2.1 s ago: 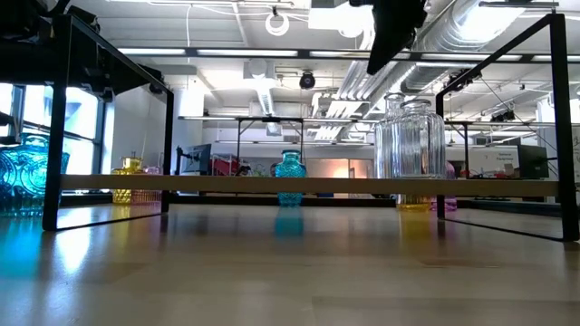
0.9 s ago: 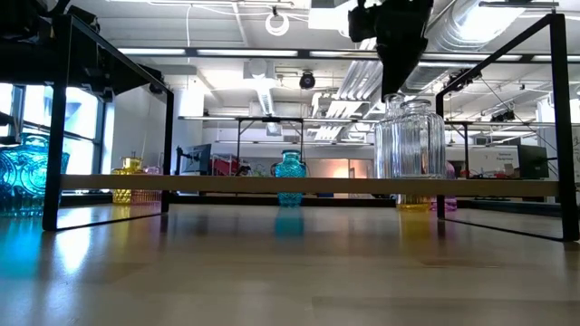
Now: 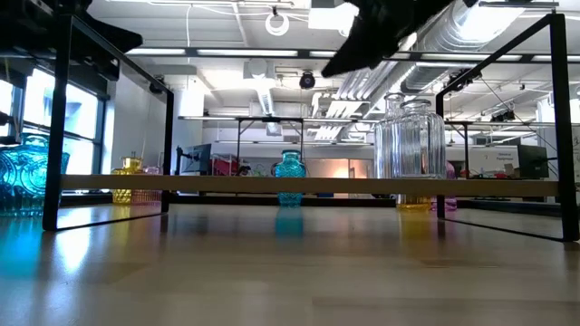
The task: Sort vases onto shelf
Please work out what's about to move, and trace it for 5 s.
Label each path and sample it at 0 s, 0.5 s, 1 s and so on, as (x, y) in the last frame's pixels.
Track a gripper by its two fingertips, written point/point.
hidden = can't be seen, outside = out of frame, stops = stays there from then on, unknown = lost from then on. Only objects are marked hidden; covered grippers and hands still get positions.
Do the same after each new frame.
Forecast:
robot's left gripper: (142, 40)/(142, 40) (148, 33)/(148, 33) (65, 32)/(65, 32) outside outside outside outside outside outside outside outside
robot's right gripper: (322, 72)/(322, 72) (328, 30)/(328, 30) (328, 25)/(328, 25) (331, 15)/(331, 15) (332, 19)/(332, 19) (334, 24)/(334, 24) (334, 24)/(334, 24) (334, 24)/(334, 24) (335, 27)/(335, 27) (337, 25)/(337, 25) (339, 18)/(339, 18)

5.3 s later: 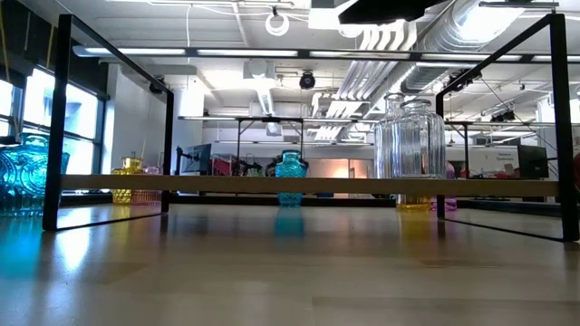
wide clear ribbed glass vase: hidden hidden hidden hidden (236, 26) (252, 70) (270, 116) (276, 124) (281, 132) (285, 138) (285, 141)
robot's left gripper: outside outside outside outside outside (262, 74)/(254, 57) (271, 116)/(264, 106) (279, 125)/(275, 117) (286, 127)/(281, 119) (284, 128)/(279, 119) (288, 113)/(281, 102)
robot's right gripper: (339, 18)/(339, 18) (339, 18)/(339, 18) (348, 30)/(348, 30) (380, 3)/(380, 3) outside outside outside stops

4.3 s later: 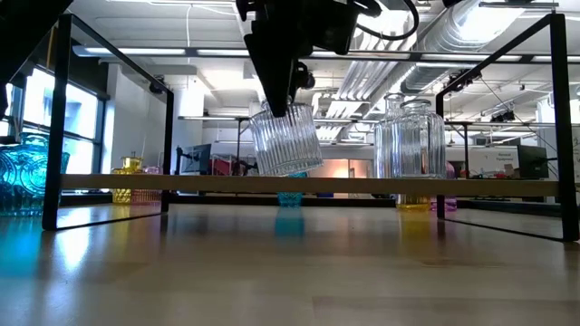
wide clear ribbed glass vase: (285, 137) (285, 140) (285, 141) (285, 141) (285, 141) (285, 141) (285, 141) (285, 141) (308, 127) (375, 127) (412, 131)
robot's left gripper: (284, 128)/(279, 119) (285, 126)/(278, 116) (291, 80)/(285, 71) (294, 10)/(293, 6) outside outside stops
robot's right gripper: outside outside outside (413, 21)/(413, 21) (335, 35)/(332, 53) (281, 71)/(289, 90) (275, 98)/(285, 112) (278, 110)/(284, 119) (297, 90)/(298, 97) (378, 74)/(372, 82) (415, 101)/(407, 107)

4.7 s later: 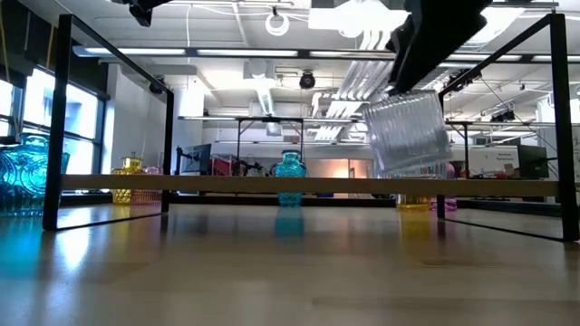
wide clear ribbed glass vase: (406, 129) (416, 133) (426, 136) (432, 138) (434, 138) (442, 138) (449, 139) stops
robot's right gripper: (399, 91)/(392, 97) (425, 108)/(416, 113) (434, 109)/(420, 116) (428, 78)/(414, 88) (404, 92)/(403, 93) (425, 101)/(423, 102) (449, 70)/(447, 71) (396, 7)/(396, 7) (381, 3)/(381, 3) (421, 32)/(421, 32) (477, 52)/(477, 52)

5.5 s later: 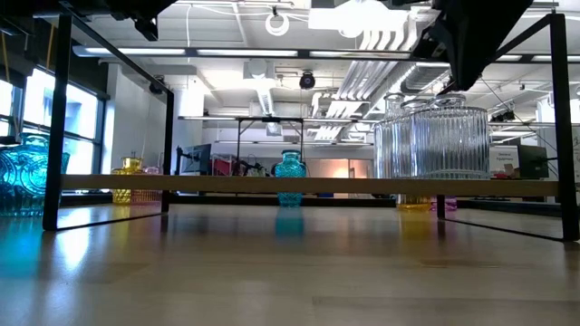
robot's left gripper: outside outside outside outside outside outside outside (201, 5)/(200, 4) stops
robot's right gripper: (469, 87)/(469, 87) (466, 92)/(466, 92) (459, 97)/(459, 97) (435, 30)/(435, 30) outside (365, 3)/(365, 3) (380, 68)/(380, 68) (405, 109)/(413, 110) (403, 145)/(418, 146) (403, 154)/(418, 154) (400, 153)/(414, 154)

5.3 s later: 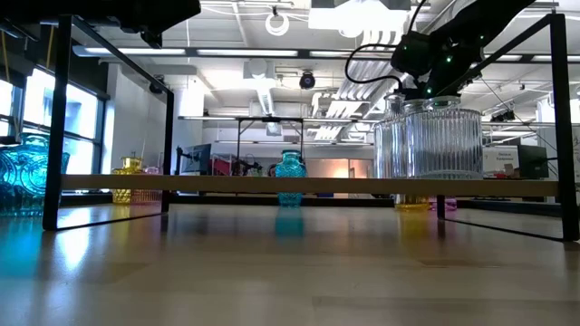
amber ribbed glass vase: (411, 183) (410, 183) (410, 183) (410, 183) (410, 183) (410, 181) (401, 170) (367, 100) (343, 74) (340, 101) (341, 125)
robot's left gripper: (201, 5)/(200, 4) (201, 5)/(200, 4) (205, 19)/(205, 18) (208, 39)/(208, 38) (209, 45)/(209, 44) stops
robot's right gripper: (399, 158)/(413, 158) (399, 156)/(413, 156) (389, 133)/(401, 134) (402, 141)/(410, 140) (395, 164)/(410, 161) (397, 167)/(405, 165) (397, 150)/(404, 149) (359, 70)/(365, 73) (335, 34)/(338, 43) (331, 59)/(332, 68) (330, 94)/(331, 99)

